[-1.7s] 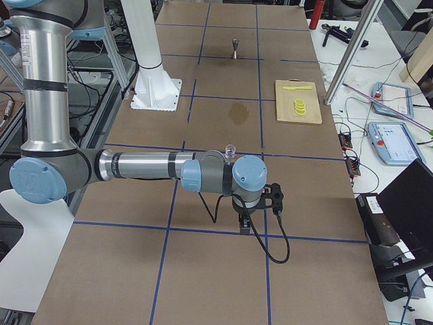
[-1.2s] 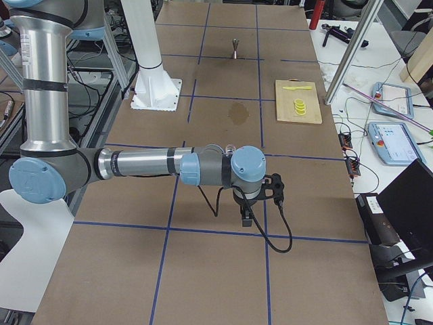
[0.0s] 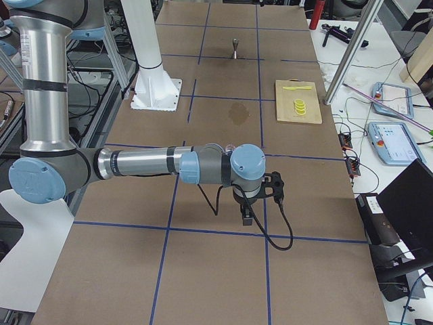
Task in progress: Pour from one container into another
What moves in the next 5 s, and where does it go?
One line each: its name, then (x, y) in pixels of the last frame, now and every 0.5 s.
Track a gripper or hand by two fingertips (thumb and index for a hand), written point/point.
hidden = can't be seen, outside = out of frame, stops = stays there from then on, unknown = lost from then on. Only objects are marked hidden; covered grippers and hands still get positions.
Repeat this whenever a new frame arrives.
robot's left gripper: (262, 6)/(259, 9) (239, 8)/(237, 12) (225, 21)/(225, 25) (213, 37)/(215, 43) (216, 41)/(219, 48) (221, 44)/(225, 50) (224, 47)/(227, 54) (228, 47)/(231, 53) (233, 48)/(236, 54) stops
robot's right gripper: (244, 194)/(246, 219) (247, 186)/(250, 211) (244, 180)/(247, 203) (239, 144)/(239, 165) (232, 122)/(232, 141) (229, 113)/(228, 132) (229, 111)/(226, 129) stops

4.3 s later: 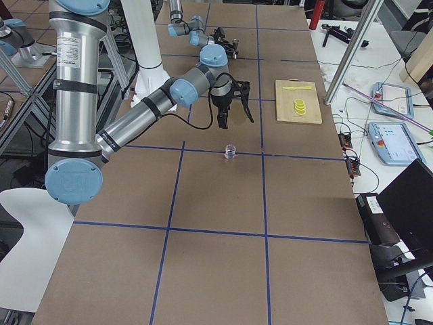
steel jigger: (235, 49) (235, 49) (236, 48) (237, 47) (238, 43) (240, 41) stops
blue teach pendant: (393, 100) (393, 100) (393, 100) (393, 100) (393, 100) (393, 100) (393, 100) (393, 100) (398, 102) (409, 106) (413, 107)
human hand on the left: outside outside outside outside outside outside outside outside (412, 107)/(408, 106) (404, 112)/(399, 112) (401, 111)/(396, 112)
robot's left gripper: (234, 49)/(237, 55) (236, 49)/(238, 53) (236, 49)/(238, 53) (238, 49)/(238, 51) (240, 45)/(241, 46) (242, 44)/(243, 45) stops
robot's right gripper: (228, 111)/(225, 128) (227, 111)/(225, 128) (227, 111)/(225, 128) (228, 111)/(225, 128) (227, 112)/(226, 129) (222, 117)/(222, 134) (220, 116)/(221, 132) (217, 129)/(220, 144) (217, 139)/(218, 154) (219, 140)/(219, 155) (222, 139)/(221, 154)

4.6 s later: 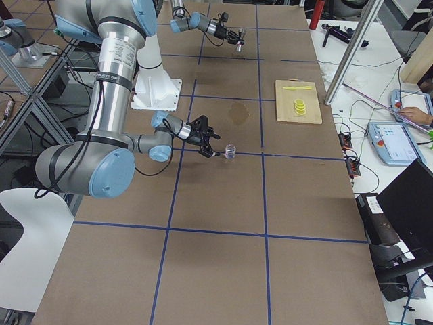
small clear glass cup: (230, 152) (230, 152) (230, 152) (230, 152) (230, 152) (230, 152) (230, 152) (230, 152) (231, 150) (234, 145) (236, 141)
blue teach pendant: (412, 107) (413, 107) (413, 107) (414, 108) (411, 107) (409, 106) (404, 106) (399, 105) stops
human hand on the left: (402, 113)/(396, 114) (401, 110)/(396, 111) (400, 107)/(396, 109) (400, 105)/(395, 107) (397, 109)/(392, 112) (394, 114)/(388, 117) (402, 121)/(397, 124) (413, 130)/(409, 131) (419, 134)/(415, 135) outside outside
robot's right gripper: (220, 139)/(220, 155) (222, 140)/(222, 155) (224, 144)/(223, 159) (226, 145)/(225, 159) (226, 145)/(226, 159) (229, 146)/(229, 160) (232, 144)/(232, 157) (233, 144)/(233, 158) (234, 146)/(234, 158) (237, 149)/(237, 156) (241, 142)/(242, 150)

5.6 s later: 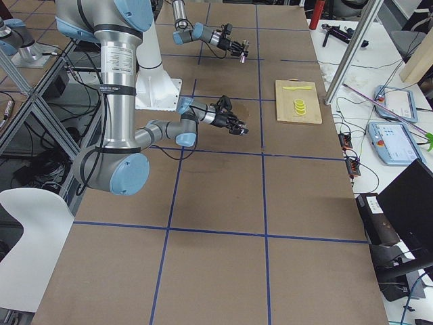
small clear glass cup: (241, 128) (242, 118) (243, 108) (244, 98) (242, 92) (239, 86) (239, 84) (239, 82) (244, 79) (247, 78) (248, 78)
steel jigger: (244, 51) (240, 56) (236, 60) (233, 65) (234, 69) (236, 74) (236, 79) (237, 83) (236, 85) stops
human hand on the left: outside outside outside outside outside (419, 110)/(415, 107) (425, 116)/(422, 113) (431, 123)/(429, 121) (425, 137)/(422, 138) outside outside
robot's left gripper: (247, 55)/(246, 57) (241, 61)/(241, 63) (236, 68)/(235, 70) (236, 68)/(234, 70) (236, 69)/(234, 71) (238, 76)/(236, 78) (242, 84)/(240, 86) (241, 88)/(239, 90) (240, 89)/(238, 91) stops
robot's right gripper: (246, 125)/(248, 131) (249, 107)/(252, 112) (248, 97)/(252, 102) (248, 95)/(252, 99) (245, 88)/(250, 91) (242, 83)/(247, 86) (241, 82)/(246, 85) (241, 81)/(247, 83) (246, 77)/(252, 78) (250, 77)/(256, 78) (251, 77)/(257, 77)

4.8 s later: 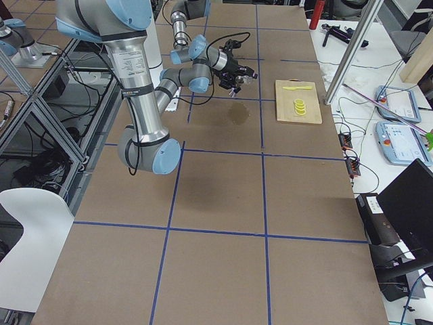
robot's right gripper: (251, 77)/(257, 78) (250, 77)/(256, 77) (249, 78)/(256, 77) (249, 78)/(255, 77) (248, 78)/(255, 76) (248, 77)/(255, 73) (248, 76)/(254, 72) (248, 76)/(255, 71) (249, 75)/(255, 70) stops

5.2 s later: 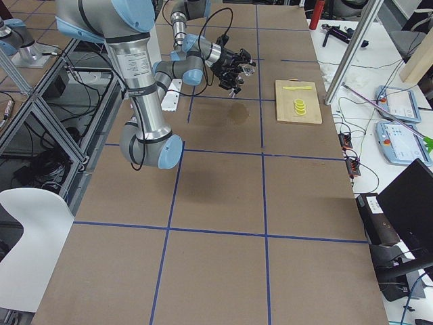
small clear glass cup: (248, 69) (248, 68) (248, 67) (248, 67) (248, 71) (248, 76) (248, 81) (245, 89) (244, 98) (243, 108) (243, 116)
steel jigger: (235, 87) (236, 87) (236, 86) (237, 85) (241, 79) (245, 74) (250, 68) (253, 57) (254, 48) (251, 41) (249, 35)
robot's left gripper: (240, 92)/(238, 94) (240, 92)/(238, 94) (240, 91)/(238, 93) (240, 90)/(238, 92) (241, 88)/(239, 90) (243, 83)/(241, 84) (254, 72)/(252, 74) (258, 59)/(257, 61) (256, 51)/(256, 53) (251, 40)/(252, 41) (250, 37)/(250, 38)
robot's right gripper: (250, 72)/(255, 66) (249, 70)/(255, 64) (249, 69)/(255, 64) (251, 68)/(256, 63) (253, 69)/(258, 67) (253, 72)/(257, 74) (253, 76)/(256, 81) (251, 84)/(254, 89) (247, 99)/(248, 106) (247, 107)/(247, 115) (248, 117)/(248, 125)

